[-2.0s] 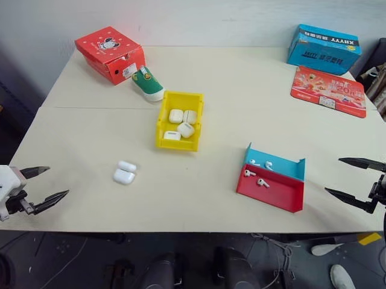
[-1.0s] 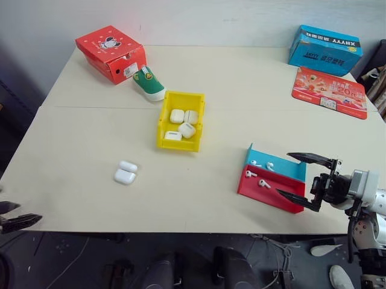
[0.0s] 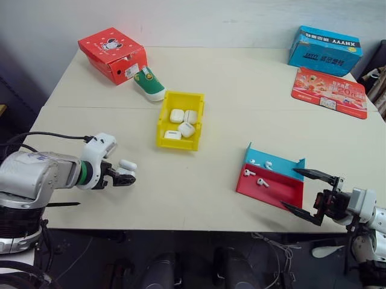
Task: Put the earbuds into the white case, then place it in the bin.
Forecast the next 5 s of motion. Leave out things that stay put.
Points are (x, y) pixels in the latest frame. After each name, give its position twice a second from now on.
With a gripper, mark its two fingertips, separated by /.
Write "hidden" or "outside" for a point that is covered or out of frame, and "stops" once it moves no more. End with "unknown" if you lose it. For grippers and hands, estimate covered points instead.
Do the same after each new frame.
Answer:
white earbud charging case: (125, 172) (131, 169) (125, 167) (150, 154) (194, 178) (199, 176) (204, 175) (203, 178) (203, 178) (203, 178) (205, 175)
white earbud: (262, 182) (265, 183) (265, 183) (267, 185) (269, 186) (269, 186) (270, 187) (270, 187) (270, 187) (270, 187) (263, 180)
white earbud: (268, 166) (271, 166) (271, 166) (274, 168) (276, 169) (277, 169) (277, 169) hidden hidden hidden hidden
left gripper: (121, 173)/(136, 179) (125, 170)/(142, 176) (121, 169)/(135, 173) (146, 147)/(160, 169) (190, 166)/(203, 197) (195, 164)/(208, 194) (200, 163)/(213, 192) (198, 166)/(212, 196) (198, 167)/(211, 196) (198, 167)/(211, 197) (200, 164)/(214, 194)
right gripper: (293, 169)/(280, 202) (290, 163)/(276, 197) (287, 161)/(273, 195) (325, 178)/(307, 206) (350, 200)/(330, 221) (312, 192)/(298, 207) (274, 184)/(265, 192) (273, 185)/(263, 192) (273, 185)/(265, 192) (272, 185)/(266, 191) (265, 177)/(259, 183)

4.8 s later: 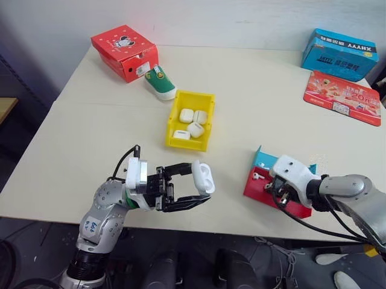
white earbud charging case: (203, 178) (209, 171) (214, 163) (218, 160) (219, 164) (200, 169) (195, 167) (197, 166) stops
white earbud: (270, 187) (253, 169) (236, 151) (226, 144) (224, 155) (204, 160) (198, 160) (200, 158) stops
left gripper: (198, 167)/(211, 196) (203, 160)/(217, 190) (208, 153)/(223, 184) (212, 151)/(227, 182) (213, 155)/(227, 185) (195, 160)/(208, 189) (190, 159)/(202, 186) (191, 158)/(204, 184) (193, 159)/(207, 184) stops
right gripper: (272, 185)/(267, 190) (254, 164)/(248, 173) (235, 143)/(230, 156) (225, 133)/(220, 148) (233, 124)/(223, 158) (350, 161)/(326, 185) (364, 154)/(338, 174) (303, 152)/(294, 161) (282, 160)/(276, 168) (280, 163)/(274, 169) (280, 164)/(276, 170)

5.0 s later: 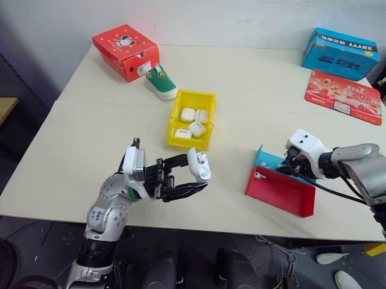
white earbud charging case: (199, 166) (200, 158) (211, 138) (213, 131) (214, 132) (209, 144) (203, 158) (211, 167) (212, 170) (173, 138) (187, 96)
white earbud: (202, 157) (204, 149) (214, 129) (216, 122) (217, 123) (213, 136) (207, 153) hidden hidden hidden hidden
white earbud: (280, 168) (276, 133) (239, 122) (226, 119) (223, 122) (216, 140) (209, 161) hidden hidden hidden hidden
left gripper: (194, 158)/(208, 183) (194, 151)/(209, 177) (205, 133)/(221, 157) (207, 128)/(223, 150) (209, 128)/(226, 149) (205, 137)/(218, 160) (199, 149)/(208, 174) (207, 157)/(214, 181) (209, 159)/(215, 184) (167, 132)/(179, 151) (180, 94)/(194, 105)
right gripper: (280, 164)/(276, 170) (275, 130)/(271, 137) (239, 119)/(234, 126) (226, 115)/(220, 123) (223, 118)/(218, 126) (238, 127)/(233, 139) (258, 136)/(253, 154) (229, 157)/(228, 166) (222, 169)/(221, 172) (303, 146)/(284, 163) (321, 148)/(291, 174)

